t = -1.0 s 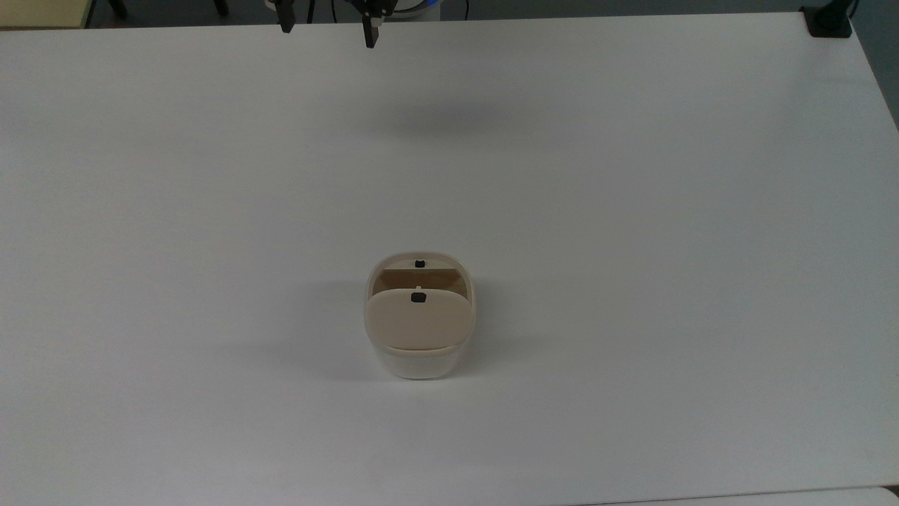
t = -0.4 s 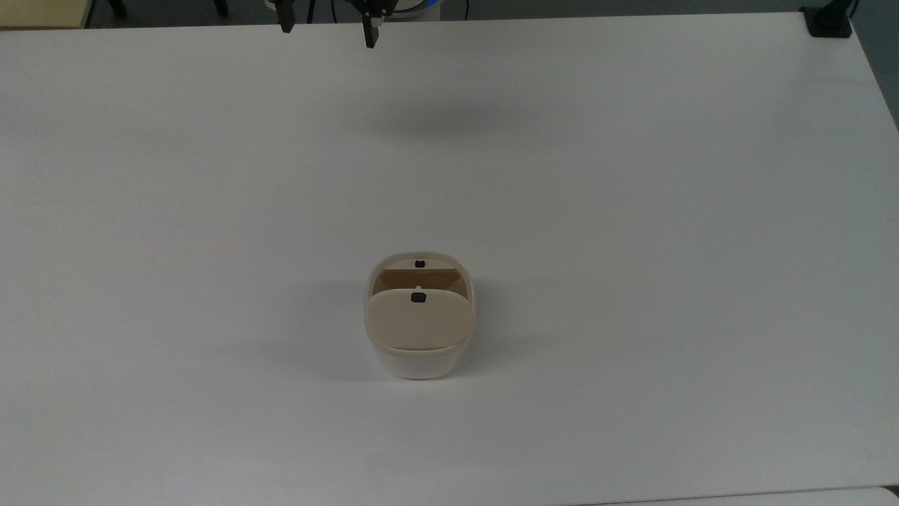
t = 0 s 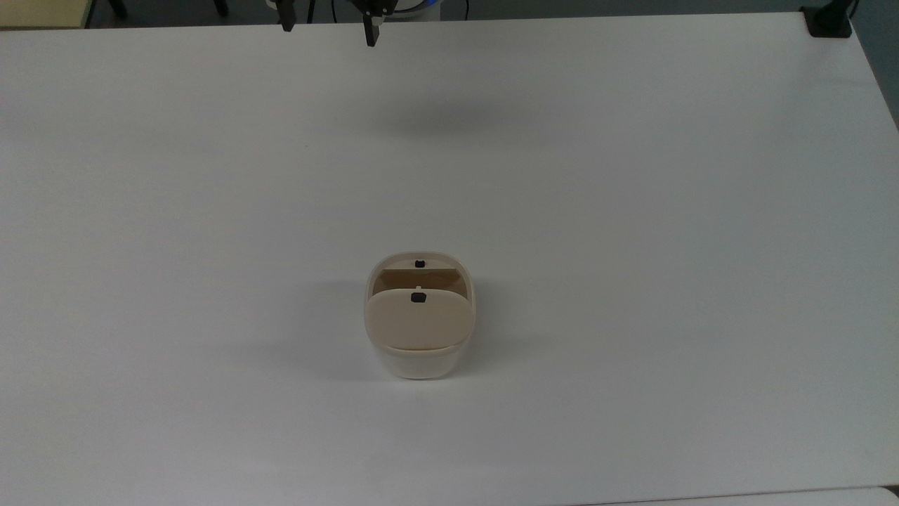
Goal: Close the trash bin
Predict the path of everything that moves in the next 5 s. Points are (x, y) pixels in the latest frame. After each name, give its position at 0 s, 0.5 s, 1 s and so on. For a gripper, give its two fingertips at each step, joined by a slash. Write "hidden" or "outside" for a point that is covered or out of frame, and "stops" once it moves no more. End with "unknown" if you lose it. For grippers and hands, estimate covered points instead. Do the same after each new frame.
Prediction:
gripper: (295, 27)/(371, 41) (295, 35)/(372, 45) (297, 101)/(369, 112) (360, 174)/(391, 183) (387, 229)/(387, 229) (409, 274)/(409, 274) (400, 298)/(400, 299) (403, 311)/(403, 312) (407, 313)/(407, 313) (417, 285)/(418, 285) (414, 277)/(414, 277)

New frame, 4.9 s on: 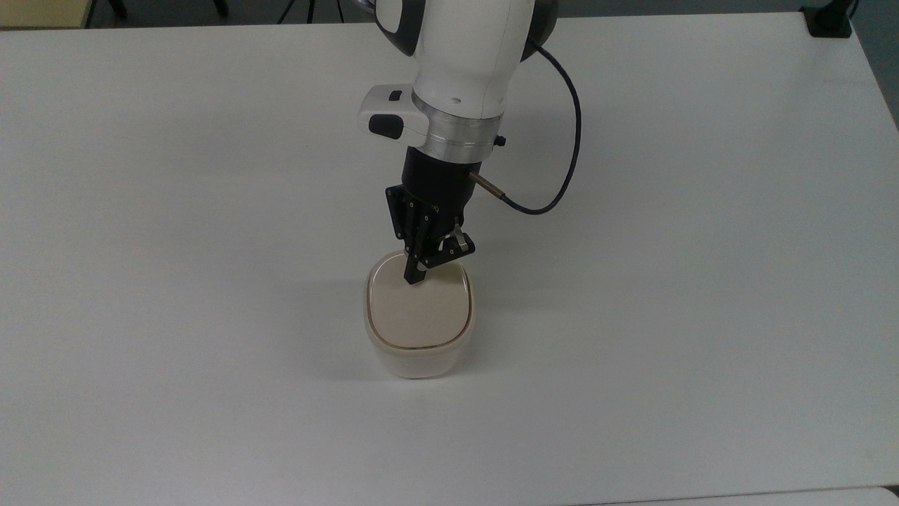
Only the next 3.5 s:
gripper: (414, 277)/(414, 278) (417, 274)/(418, 275) (419, 271)/(420, 271) (403, 230)/(404, 230) (368, 101)/(372, 103) (316, 24)/(379, 50) (281, 30)/(359, 47) (279, 33)/(358, 49)

